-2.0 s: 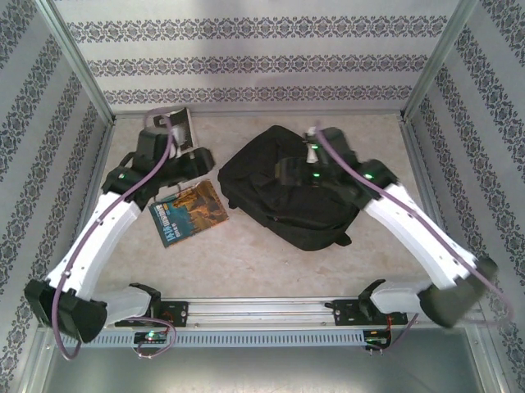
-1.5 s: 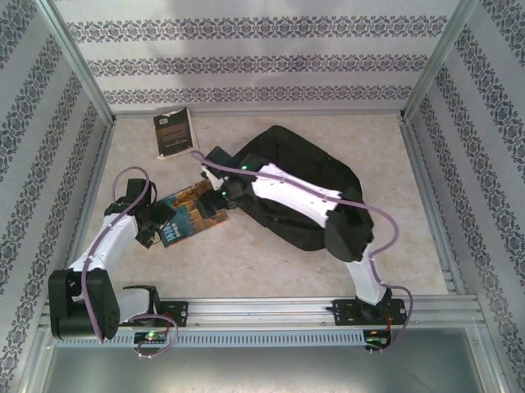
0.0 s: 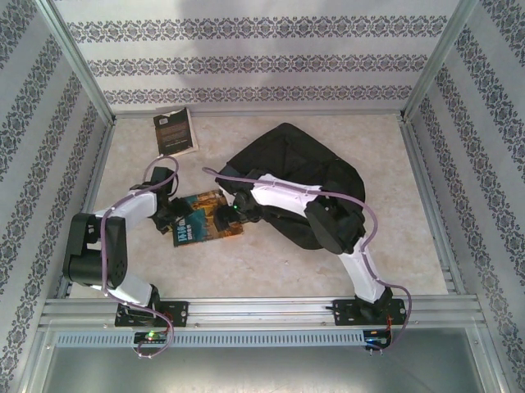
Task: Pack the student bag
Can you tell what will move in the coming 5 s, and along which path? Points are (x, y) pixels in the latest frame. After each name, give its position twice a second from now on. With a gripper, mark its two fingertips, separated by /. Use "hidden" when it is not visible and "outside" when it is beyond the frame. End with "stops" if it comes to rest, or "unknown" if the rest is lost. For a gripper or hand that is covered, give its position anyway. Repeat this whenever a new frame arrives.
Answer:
teal and orange book: (204, 218) (212, 222) (220, 227) (224, 229) (216, 221) (212, 212) (210, 207) (205, 194) (201, 179) (196, 164) (196, 160)
black backpack: (294, 185) (303, 183) (311, 180) (318, 178) stops
robot's left gripper: (173, 226)/(189, 215) (191, 237)/(208, 228) (191, 238)/(207, 230) (190, 238)/(206, 230) (177, 225)/(198, 210) (186, 250)/(198, 227) (195, 227)/(199, 211) (193, 205)/(193, 202) (182, 172)/(182, 169) (180, 169)/(180, 166) (180, 164)/(180, 161)
robot's right gripper: (221, 229)/(241, 223) (243, 238)/(265, 233) (239, 221)/(258, 221) (249, 220)/(255, 220) (248, 217)/(248, 217) (239, 209)/(240, 209) (233, 207)/(233, 208) (231, 201)/(243, 212) (229, 165)/(243, 190) (216, 159)/(227, 188) (207, 157)/(216, 186)

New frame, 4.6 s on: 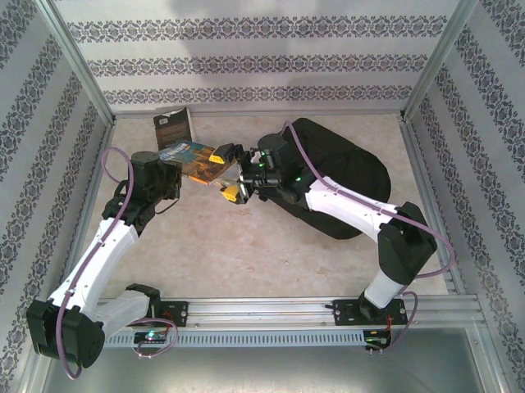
teal and orange book: (195, 160) (196, 160) (198, 160) (206, 160) (226, 162) (246, 164) (257, 164) (256, 161) (254, 159) (286, 168) (340, 183)
robot's left gripper: (180, 168)/(180, 166) (181, 164)/(181, 161) (185, 167)/(185, 165) (184, 181)/(190, 161) (191, 177)/(207, 163) (219, 164)/(224, 157) (218, 156)/(218, 155) (216, 156)/(217, 155) (219, 156)/(219, 155) (223, 160)/(227, 156) (251, 159)/(270, 153)
robot's right gripper: (212, 160)/(221, 189) (212, 151)/(219, 178) (216, 140)/(221, 152) (236, 143)/(237, 146) (269, 136)/(269, 138) (281, 150)/(281, 152) (283, 153)/(283, 163) (284, 153)/(282, 162) (276, 156)/(276, 163) (295, 164)/(296, 165) (370, 189)/(373, 192)

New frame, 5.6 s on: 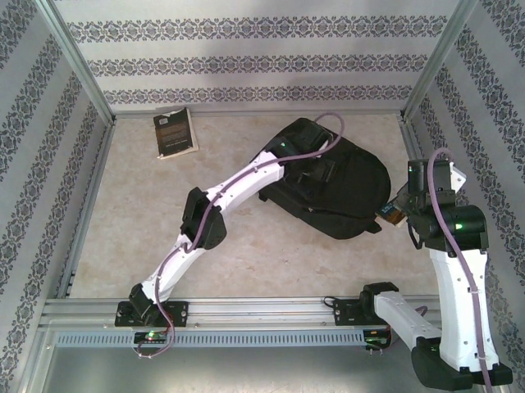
teal and orange book: (404, 202) (402, 204) (392, 199) (369, 189) (342, 188) (336, 191) (330, 194) (319, 195) (305, 194) (292, 193) (283, 193)
black backpack: (322, 178) (321, 177) (314, 175) (299, 177) (285, 194) (283, 194) (282, 194) (280, 194) (277, 193) (275, 193) (273, 191)
robot's left gripper: (308, 164)/(327, 171) (316, 172)/(323, 177) (317, 167)/(318, 168) (294, 164)/(295, 164) (279, 169)/(296, 171) (309, 168)/(330, 173) (313, 184)/(319, 185) (307, 164)/(307, 164) (298, 157)/(299, 157) (301, 158)/(301, 158) (298, 150)/(298, 150)
robot's right gripper: (415, 197)/(418, 200) (412, 201)/(415, 204) (416, 203)/(419, 205) (378, 190)/(381, 193) (344, 187)/(346, 189) (332, 190)/(333, 193) (330, 192)/(332, 194) (335, 201)/(337, 203) (327, 210)/(329, 211) (305, 196)/(306, 198) (275, 179)/(287, 191)

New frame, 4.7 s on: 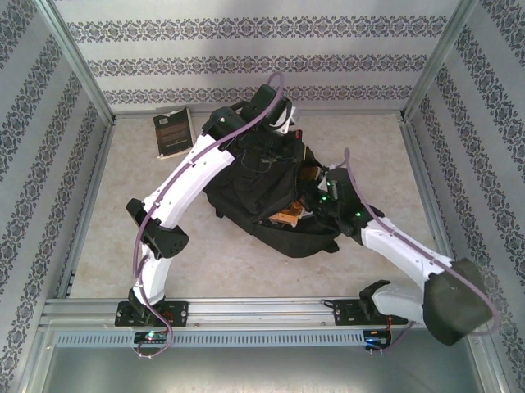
dark paperback book: (176, 133) (176, 133) (176, 133) (176, 133) (176, 133) (176, 133) (174, 133) (171, 165) (174, 219) (187, 226) (198, 231)
robot's left gripper: (301, 156)/(301, 156) (291, 144)/(291, 144) (284, 143)/(284, 143) (276, 154)/(291, 151) (219, 136)/(240, 130) (181, 138)/(198, 130) (178, 139)/(191, 126) (172, 176)/(184, 162) (176, 231)/(188, 216) (196, 225)/(213, 209) (168, 248)/(181, 231)
robot's right gripper: (290, 190)/(292, 192) (281, 180)/(298, 193) (297, 188)/(308, 196) (327, 172)/(348, 184) (331, 176)/(354, 185) (322, 198)/(344, 203) (322, 208)/(343, 215) (319, 200)/(339, 208) (309, 197)/(328, 204) (249, 224)/(264, 221) (218, 246)/(236, 238)

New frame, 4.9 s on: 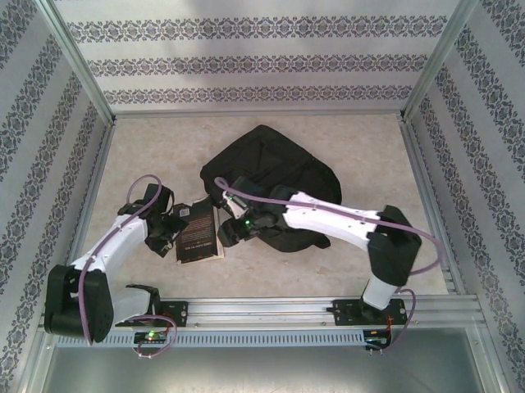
black backpack: (272, 188) (272, 188) (272, 188) (272, 188) (272, 188) (272, 188) (273, 188) (281, 185) stops
dark paperback book: (198, 231) (197, 232) (196, 233) (195, 232) (195, 232) (196, 230) (197, 229) (201, 224) (199, 225) (198, 226) (204, 208)
robot's left gripper: (169, 247)/(183, 230) (170, 256)/(182, 240) (172, 255)/(181, 243) (174, 255)/(181, 245) (175, 255)/(181, 245) (175, 254)/(181, 245) (167, 234)/(182, 216) (173, 252)/(189, 234) (178, 257)/(189, 243) (178, 257)/(189, 244) (163, 232)/(178, 214)
robot's right gripper: (225, 240)/(241, 233) (208, 246)/(229, 238) (206, 237)/(221, 234) (211, 236)/(219, 235) (213, 235)/(218, 235) (215, 235)/(215, 235) (212, 230)/(213, 230) (219, 221)/(219, 221) (210, 225)/(218, 227) (207, 232)/(214, 233) (210, 219)/(212, 220)

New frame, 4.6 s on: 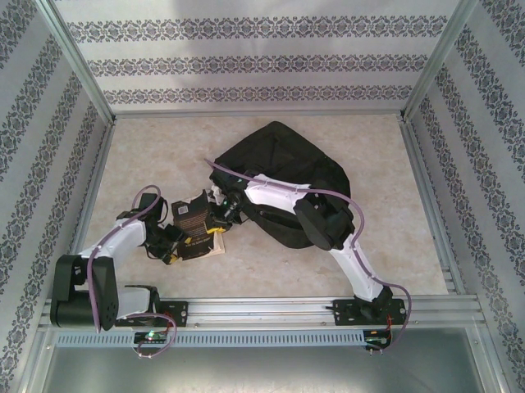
dark paperback book: (198, 226) (206, 203) (214, 180) (220, 161) (223, 151) (222, 159) (225, 159) (226, 160) (230, 171) (272, 151) (322, 155)
robot's left gripper: (178, 256)/(188, 243) (160, 228)/(176, 209) (177, 197)/(191, 179) (214, 166)/(216, 151) (216, 149)/(217, 137) (212, 153)/(215, 139) (220, 166)/(226, 150) (220, 165)/(225, 147) (221, 165)/(228, 141) (212, 159)/(223, 133) (212, 150)/(231, 135)
robot's right gripper: (209, 232)/(212, 233) (210, 212)/(212, 213) (221, 186)/(223, 187) (235, 172)/(236, 173) (245, 167)/(256, 173) (272, 166)/(283, 165) (224, 211)/(235, 179) (214, 192)/(223, 167) (224, 173)/(225, 170) (269, 158)/(271, 155) (327, 147)/(331, 147)

